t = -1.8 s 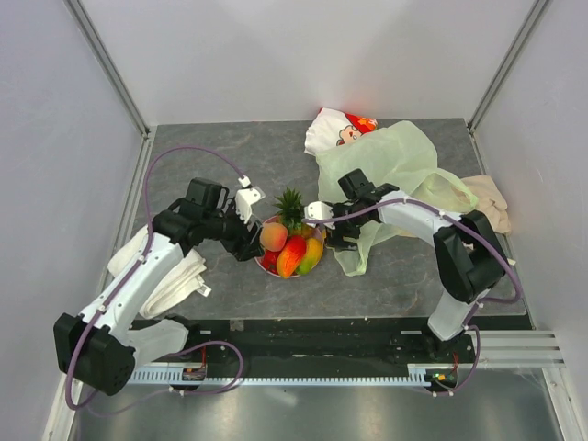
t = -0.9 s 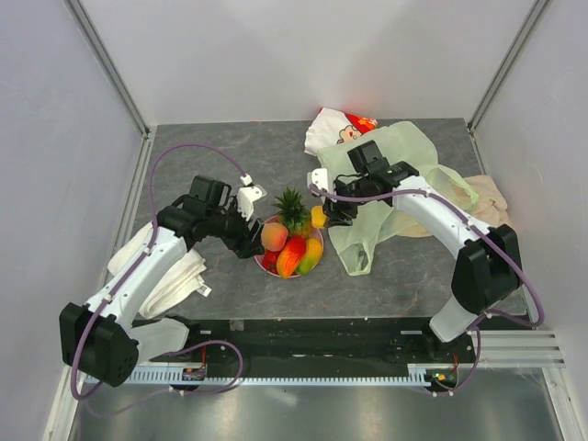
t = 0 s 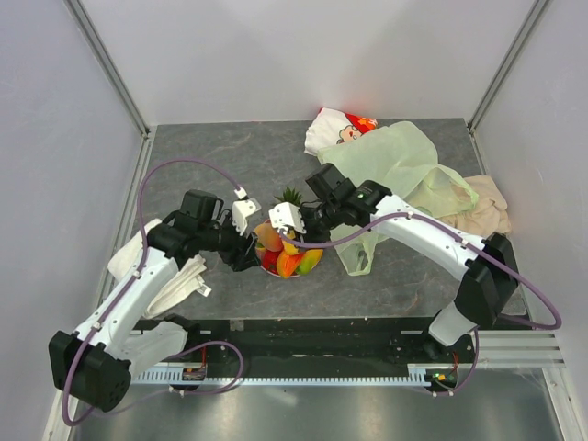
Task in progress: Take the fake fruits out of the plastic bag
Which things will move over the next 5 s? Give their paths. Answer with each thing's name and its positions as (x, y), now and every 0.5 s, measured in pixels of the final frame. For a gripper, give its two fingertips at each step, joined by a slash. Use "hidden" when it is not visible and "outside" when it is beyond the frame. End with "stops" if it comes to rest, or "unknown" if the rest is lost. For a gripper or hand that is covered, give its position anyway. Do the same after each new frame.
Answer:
round orange fruit: (293, 243) (293, 239) hidden (344, 247) (342, 246) (341, 241) (307, 236) (293, 241) hidden (350, 242) (349, 244)
robot's left gripper: (250, 247)/(261, 262) (250, 248)/(261, 263) (253, 249)/(263, 264) (253, 249)/(263, 264) (253, 246)/(264, 263) (251, 245)/(262, 261) (248, 240)/(260, 256) (243, 236)/(256, 252) stops
robot's right gripper: (299, 249)/(295, 232) (298, 250)/(292, 224) (298, 249)/(292, 222) (331, 237)/(331, 209) (337, 258)/(336, 234) (340, 250)/(340, 236) (308, 230)/(307, 211) (293, 247)/(291, 229) (290, 248)/(287, 225) (291, 246)/(287, 220) (342, 252)/(346, 229)

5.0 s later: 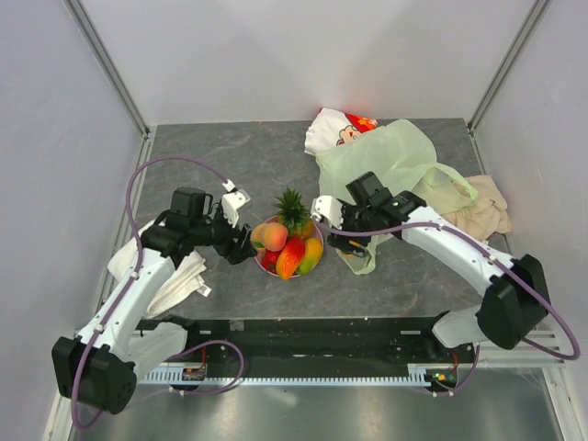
round orange fruit: (349, 244) (347, 243) (347, 241) (323, 233) (316, 224) (291, 209) (288, 225) hidden hidden (326, 235) (341, 239)
red-orange mango: (290, 258) (290, 258) (290, 258) (290, 258) (290, 258) (290, 258) (290, 258) (290, 258) (290, 258) (290, 261) (283, 296)
robot's left gripper: (243, 235)/(257, 251) (242, 233)/(256, 249) (242, 230)/(256, 245) (240, 213)/(255, 227) (236, 216)/(253, 230) (229, 209)/(250, 220) stops
robot's right gripper: (342, 252)/(346, 229) (344, 251)/(348, 231) (345, 245)/(348, 230) (320, 233)/(324, 220) (321, 228)/(324, 214) (290, 211)/(292, 194) (282, 233)/(279, 215) (295, 246)/(289, 229) (295, 245)/(289, 228) (295, 248)/(287, 225) (315, 234)/(312, 211)

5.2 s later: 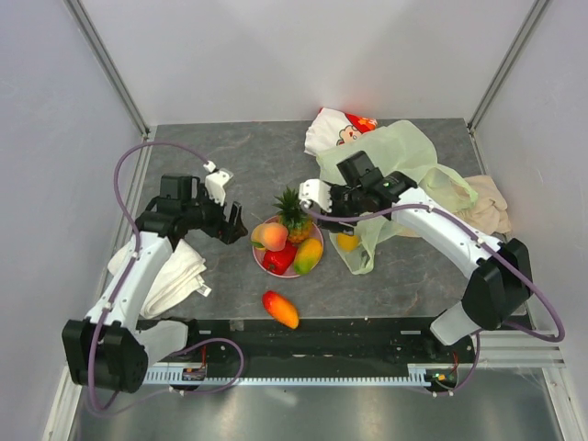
round orange fruit: (347, 241) (347, 240) (343, 240) (312, 248) (296, 256) (289, 257) stops
red-orange mango: (280, 309) (271, 320) stops
robot's left gripper: (226, 217)/(247, 231) (227, 229)/(244, 249) (224, 225)/(243, 243) (224, 222)/(243, 240) (222, 224)/(241, 242) (222, 223)/(242, 241) (223, 224)/(242, 241) (222, 226)/(242, 243) (211, 220)/(236, 233) (177, 201)/(209, 207) (174, 201)/(206, 206)
robot's right gripper: (330, 232)/(331, 209) (345, 251)/(347, 230) (347, 239)/(349, 225) (317, 251)/(314, 235) (299, 263)/(296, 247) (299, 257)/(297, 231) (303, 262)/(302, 231) (318, 249)/(322, 217) (294, 315)/(284, 283) (264, 329)/(265, 302) (258, 323)/(258, 316)

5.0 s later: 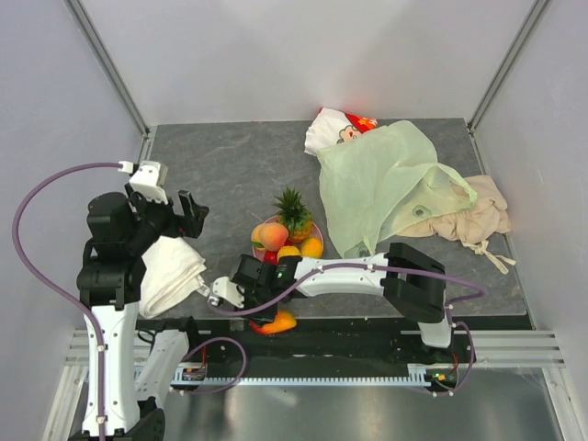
round orange fruit: (288, 257) (288, 257) (288, 257) (289, 267) (292, 320) (316, 322) (326, 322) (335, 321) (341, 321) stops
red-orange mango: (273, 322) (280, 251) (306, 226) (319, 240) (358, 268) (355, 267) (343, 252) (330, 237) (314, 236) (298, 246) (296, 252)
robot's left gripper: (174, 201)/(206, 206) (191, 189)/(220, 202) (211, 201)/(229, 223) (250, 260)/(250, 260) (257, 278)/(257, 278) (255, 258)/(260, 278) (247, 251)/(255, 273) (248, 247)/(256, 269) (242, 242)/(252, 264) (240, 240)/(250, 262) (238, 238)/(249, 261)
robot's right gripper: (258, 323)/(258, 316) (268, 248)/(267, 244) (304, 216)/(303, 212) (305, 230)/(304, 226) (307, 233)/(304, 226) (350, 270)/(337, 246) (351, 274)/(340, 256) (331, 233)/(326, 221) (301, 245)/(295, 233) (292, 260)/(283, 250) (294, 263)/(284, 255)

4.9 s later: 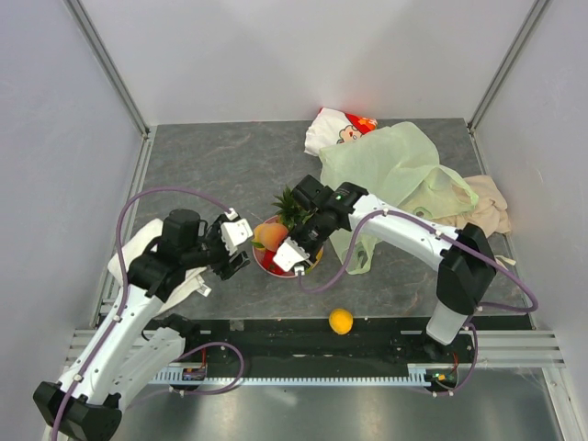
red-orange mango: (296, 252) (295, 259) (292, 304) (296, 322) (298, 321) (304, 318) (313, 267) (292, 228) (297, 239) (300, 246) (306, 254)
robot's left gripper: (238, 238)/(249, 261) (238, 238)/(249, 260) (237, 238)/(249, 260) (264, 262)/(263, 293) (288, 301)/(282, 329) (292, 308)/(289, 329) (303, 260)/(304, 271) (278, 232)/(286, 240) (284, 244)/(292, 251) (287, 251)/(295, 257) (294, 256)/(300, 264)
robot's right gripper: (293, 262)/(283, 254) (297, 266)/(282, 253) (299, 268)/(282, 253) (328, 221)/(327, 198) (374, 173)/(397, 162) (374, 180)/(398, 170) (375, 179)/(398, 169) (374, 168)/(398, 161) (375, 169)/(399, 164) (362, 182)/(380, 170) (339, 254)/(331, 220)

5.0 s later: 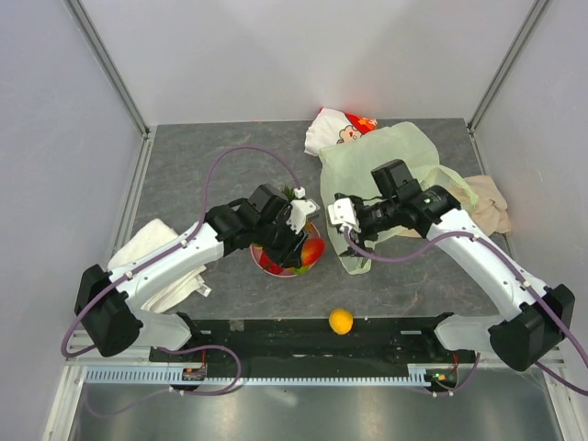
red-orange mango: (306, 254) (308, 252) (303, 248) (301, 252) (297, 252) stops
robot's left gripper: (294, 256)/(300, 264) (296, 254)/(301, 263) (291, 244)/(297, 255) (230, 159)/(256, 177) (217, 172)/(244, 185) (219, 173)/(245, 186) (222, 174)/(247, 187) (225, 174)/(249, 186) (226, 174)/(250, 187) (226, 193)/(249, 206) (217, 198)/(241, 212)
robot's right gripper: (339, 254)/(331, 220) (323, 259)/(313, 232) (314, 249)/(310, 234) (318, 249)/(311, 235) (309, 250)/(301, 238) (308, 250)/(300, 238) (313, 256)/(296, 231) (317, 252)/(300, 226) (342, 254)/(338, 222) (346, 316)/(330, 286) (348, 337)/(326, 311)

